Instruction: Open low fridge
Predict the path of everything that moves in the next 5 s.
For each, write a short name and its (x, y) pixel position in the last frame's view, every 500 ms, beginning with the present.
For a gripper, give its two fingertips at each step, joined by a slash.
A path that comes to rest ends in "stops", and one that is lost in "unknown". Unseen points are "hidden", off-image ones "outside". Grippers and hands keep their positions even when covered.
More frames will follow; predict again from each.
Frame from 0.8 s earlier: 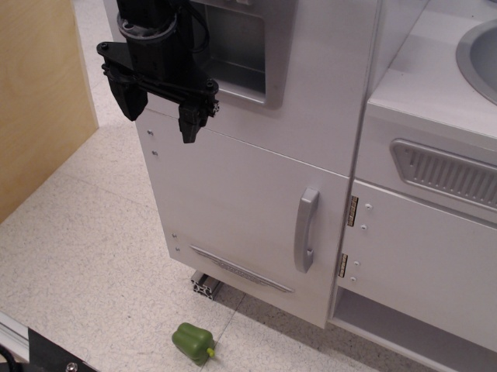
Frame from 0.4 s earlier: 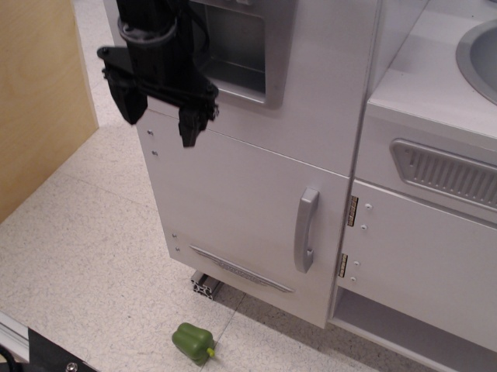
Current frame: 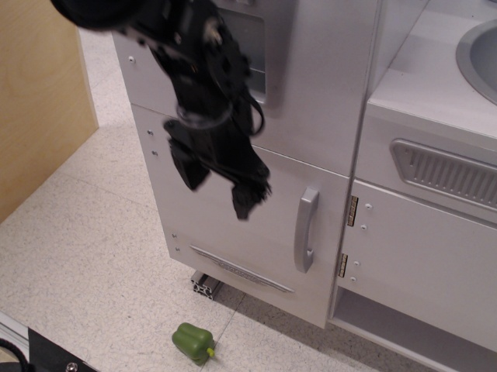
white fridge door with gray handle: (245, 215) (245, 215) (245, 215) (245, 215) (239, 222) (231, 230) (227, 235) (227, 235) (222, 239) (176, 255) (130, 271)
black robot gripper: (193, 190)/(242, 219) (243, 222)/(293, 249) (261, 220)/(313, 241) (285, 227)/(308, 237) (272, 244)/(290, 252) (231, 215)/(270, 240) (223, 182)/(276, 214) (272, 198)/(324, 228) (272, 216)/(322, 246) (208, 224)/(253, 257) (145, 232)/(184, 268)

